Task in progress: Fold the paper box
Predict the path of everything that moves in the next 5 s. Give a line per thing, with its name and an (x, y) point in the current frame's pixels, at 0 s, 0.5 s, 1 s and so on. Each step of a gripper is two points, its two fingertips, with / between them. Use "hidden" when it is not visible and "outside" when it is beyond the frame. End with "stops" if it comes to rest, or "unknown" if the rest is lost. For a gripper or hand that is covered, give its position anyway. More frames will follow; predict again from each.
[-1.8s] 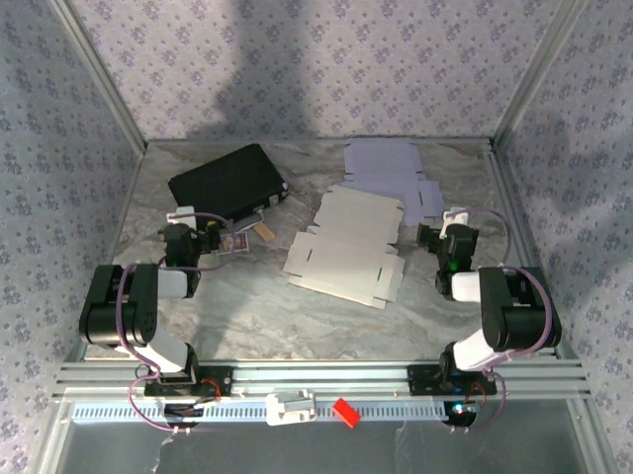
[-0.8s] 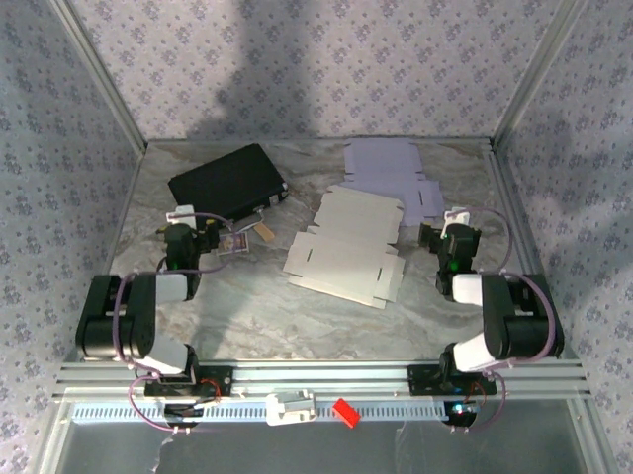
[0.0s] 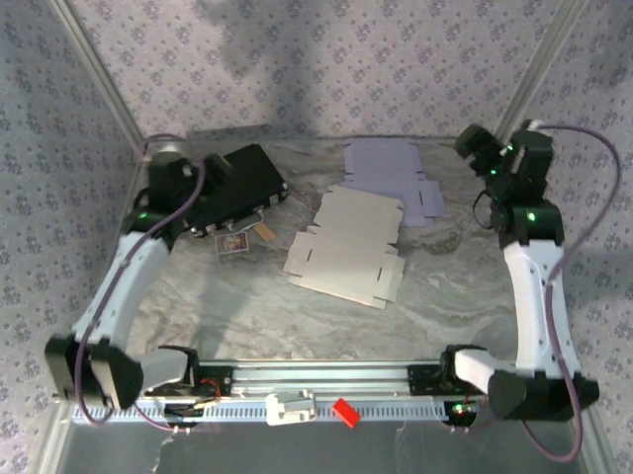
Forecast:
white cardboard box blank: (350, 247) (350, 247) (350, 247) (350, 247) (350, 245) (350, 243) (353, 231) (353, 230) (351, 229) (351, 220) (350, 206)
robot's left gripper: (195, 184)/(219, 164) (283, 241)/(297, 236) (293, 245)/(301, 241) (293, 253)/(301, 250) (294, 256)/(301, 253) (293, 255)/(301, 253) (305, 246)/(322, 252) (305, 266)/(318, 284) (313, 255)/(324, 273) (316, 254)/(319, 260) (314, 234)/(315, 234)
robot's right gripper: (471, 134)/(500, 159) (413, 212)/(428, 226) (397, 221)/(408, 233) (388, 227)/(397, 237) (386, 231)/(391, 238) (390, 224)/(391, 224) (389, 211)/(389, 212) (390, 205)/(390, 205) (389, 205)/(390, 205) (389, 199)/(389, 200) (388, 180)/(396, 196)

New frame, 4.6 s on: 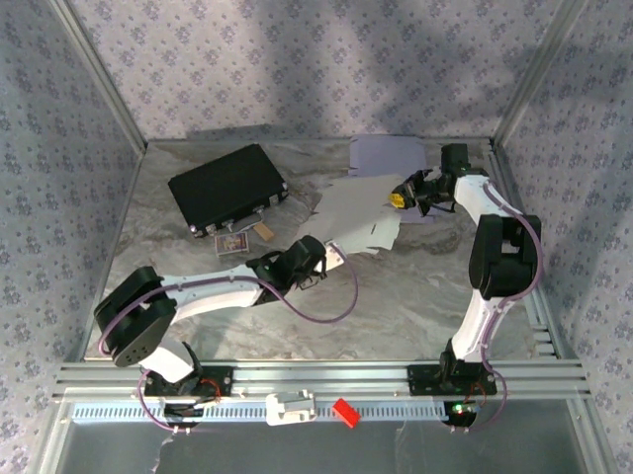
white cardboard box blank: (351, 217) (350, 203) (344, 198) (353, 220) (362, 250) (357, 253) (357, 250) (358, 247) (358, 244) (361, 234) (360, 232)
robot's left gripper: (317, 255)/(318, 256) (315, 226)/(315, 227) (295, 216)/(295, 216) (307, 237)/(308, 237) (306, 238)/(306, 239) (306, 230)/(307, 230) (310, 222)/(310, 222) (316, 217)/(317, 217) (318, 211)/(319, 212) (285, 196)/(305, 215) (273, 224)/(291, 239)
robot's right gripper: (389, 199)/(389, 199) (396, 168)/(405, 186) (393, 155)/(410, 175) (414, 163)/(432, 183) (382, 176)/(397, 195) (364, 182)/(378, 206) (370, 178)/(381, 203) (362, 175)/(371, 197) (373, 193)/(373, 194) (390, 192)/(390, 193) (398, 192)/(398, 193)

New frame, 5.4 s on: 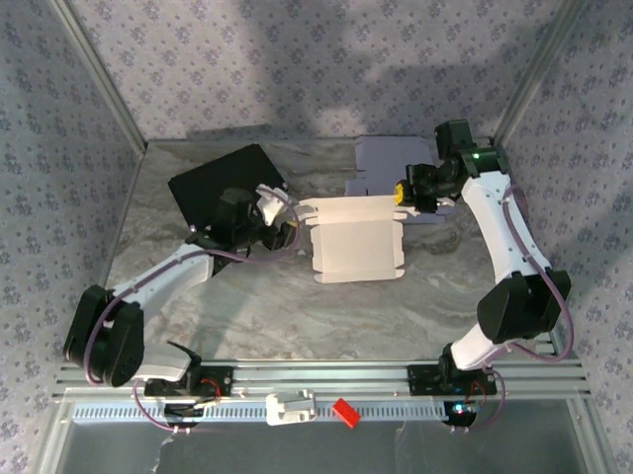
white cardboard box blank: (357, 234) (356, 235) (355, 238) (349, 248) (342, 257) stops
robot's left gripper: (280, 212)/(297, 225) (293, 204)/(304, 213) (302, 218)/(302, 218) (296, 236)/(296, 236) (290, 243)/(291, 243) (290, 243)/(291, 243) (282, 238)/(296, 246) (274, 207)/(294, 204) (294, 216)/(312, 206) (303, 219)/(321, 209) (307, 218)/(325, 208)
robot's right gripper: (396, 198)/(396, 199) (395, 199)/(395, 200) (397, 186)/(399, 208) (374, 172)/(384, 201) (341, 198)/(347, 213) (341, 203)/(343, 209) (343, 208)/(343, 209) stops

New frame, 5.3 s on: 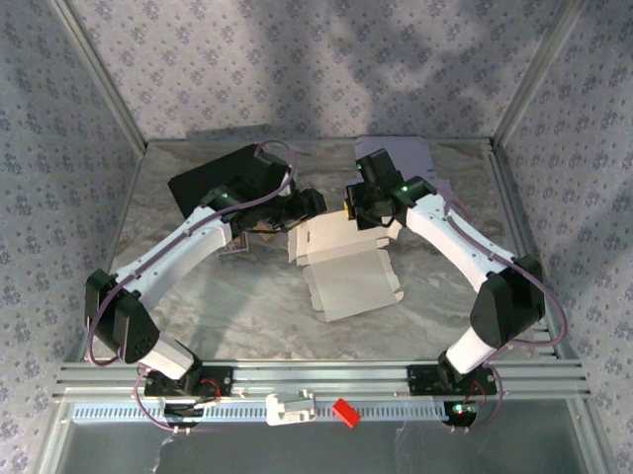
white cardboard box blank: (346, 260) (347, 259) (355, 251) (363, 244) (362, 246) (361, 246) (361, 244) (363, 246) (374, 264) stops
robot's left gripper: (306, 219)/(324, 209) (314, 222)/(331, 212) (285, 202)/(299, 192) (286, 242)/(289, 238) (307, 234)/(309, 230) (314, 229)/(315, 225) (317, 234)/(319, 228) (320, 245)/(325, 237) (301, 260)/(312, 253) (284, 254)/(294, 253) (308, 256)/(316, 261)
robot's right gripper: (348, 210)/(348, 210) (350, 210)/(350, 210) (364, 207)/(364, 208) (385, 199)/(385, 199) (388, 203)/(388, 204) (390, 200)/(390, 200) (390, 197)/(390, 198) (387, 201)/(387, 201) (386, 211)/(386, 212) (372, 223)/(372, 224) (366, 218)/(367, 219)

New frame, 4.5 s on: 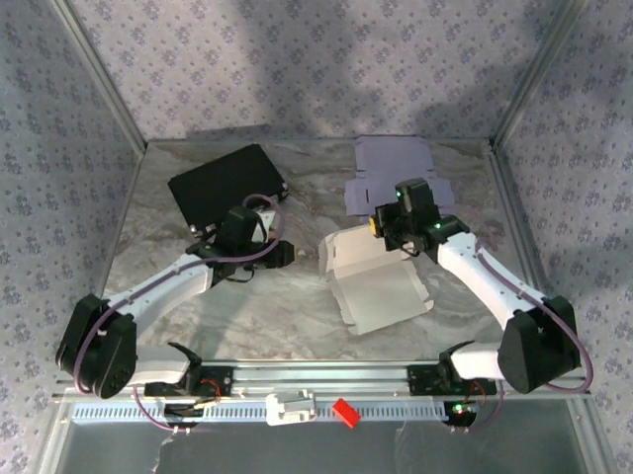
white cardboard box blank: (376, 274) (375, 269) (377, 267) (377, 262) (376, 260) (376, 260) (376, 262) (370, 262) (359, 254) (360, 258) (361, 263)
robot's left gripper: (284, 254)/(294, 254) (307, 256)/(316, 261) (316, 257)/(324, 264) (322, 260)/(331, 267) (320, 260)/(329, 266) (327, 259)/(333, 264) (326, 257)/(334, 261) (326, 254)/(336, 259) (308, 249)/(321, 255) (289, 259)/(302, 265) (289, 261)/(300, 266)
robot's right gripper: (373, 223)/(373, 223) (367, 218)/(367, 219) (361, 220)/(361, 221) (359, 218)/(359, 218) (359, 219)/(359, 219) (358, 218)/(358, 218) (357, 220)/(357, 220) (359, 221)/(359, 221) (352, 215)/(352, 215) (338, 213)/(338, 214) (339, 218)/(339, 218)

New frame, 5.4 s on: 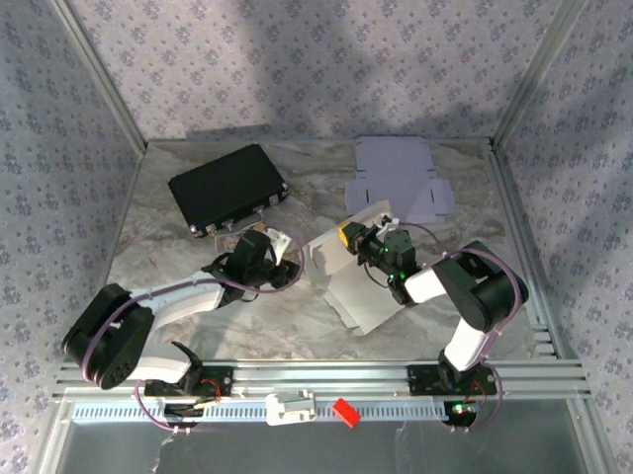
white cardboard box blank: (362, 267) (352, 256) (346, 249) stops
robot's left gripper: (290, 263)/(300, 269) (288, 261)/(299, 266) (274, 256)/(286, 261) (272, 257)/(283, 261) (287, 254)/(297, 259) (295, 254)/(305, 260) (295, 251)/(307, 256) (294, 248)/(305, 250) (296, 244)/(303, 245) (297, 242)/(298, 242) (295, 240)/(297, 240)
robot's right gripper: (340, 226)/(340, 227) (338, 217)/(338, 217) (336, 219)/(336, 219) (335, 218)/(335, 218) (334, 216)/(334, 217) (331, 216)/(331, 216) stops

